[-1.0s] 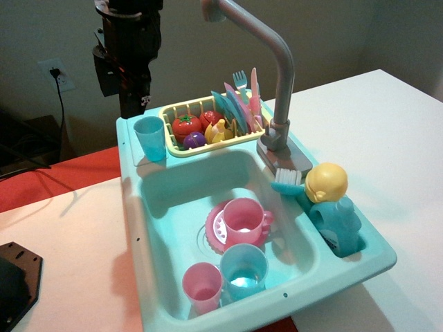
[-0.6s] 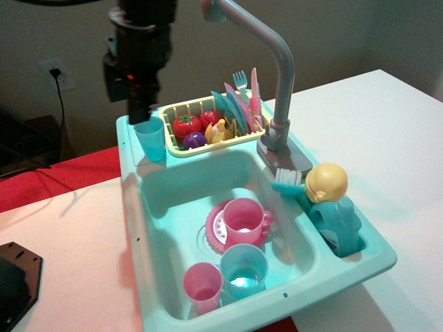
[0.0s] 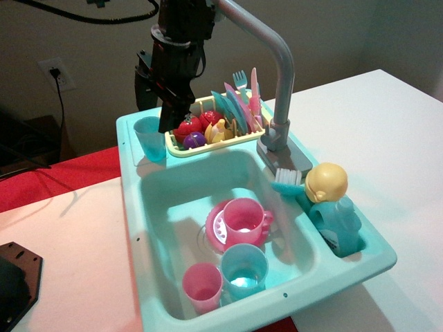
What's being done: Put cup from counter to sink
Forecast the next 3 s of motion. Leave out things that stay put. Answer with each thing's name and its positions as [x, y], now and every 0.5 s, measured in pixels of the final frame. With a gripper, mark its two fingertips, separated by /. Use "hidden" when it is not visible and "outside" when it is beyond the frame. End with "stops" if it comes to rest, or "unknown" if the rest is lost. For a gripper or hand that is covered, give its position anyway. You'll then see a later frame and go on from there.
small blue cup: [151, 138] [151, 138] [151, 139] [157, 144] [180, 175] [169, 189] [161, 196]
black robot gripper: [165, 132]/[146, 109] [163, 148]/[146, 125] [159, 158]/[147, 137] [160, 160]/[156, 153] [182, 193]/[179, 185] [172, 206]/[169, 200] [165, 206]/[159, 196]

